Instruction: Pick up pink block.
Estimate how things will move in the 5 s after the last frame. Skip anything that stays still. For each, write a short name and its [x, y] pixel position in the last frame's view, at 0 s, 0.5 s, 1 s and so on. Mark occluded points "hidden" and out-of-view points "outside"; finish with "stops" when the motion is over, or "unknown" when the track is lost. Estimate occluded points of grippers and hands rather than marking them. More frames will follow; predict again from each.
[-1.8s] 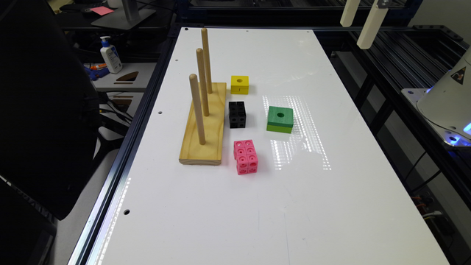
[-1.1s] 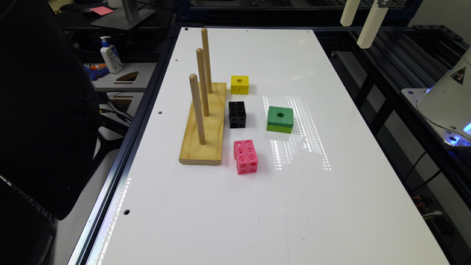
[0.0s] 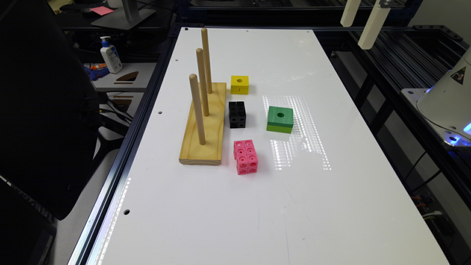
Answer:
gripper: [352, 37] [352, 45] [351, 44] [338, 52] [330, 61] [329, 67] [320, 72] [309, 76] [303, 77] [291, 77] [283, 75]

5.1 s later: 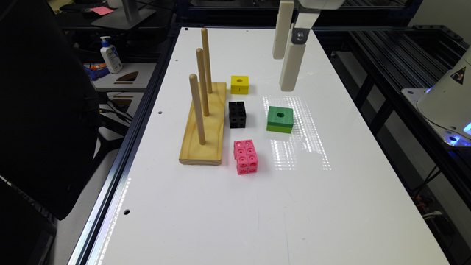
gripper: [283, 75] [278, 89] [271, 99] [267, 107] [265, 120] [259, 126] [257, 137] [253, 143] [252, 153] [254, 156] [252, 158]

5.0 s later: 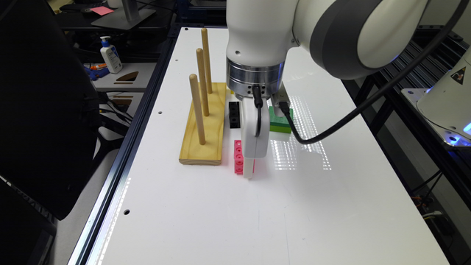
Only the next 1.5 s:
pink block: [244, 157] [244, 156] [245, 139] [246, 123]
gripper: [252, 158] [252, 157] [250, 146] [253, 130]

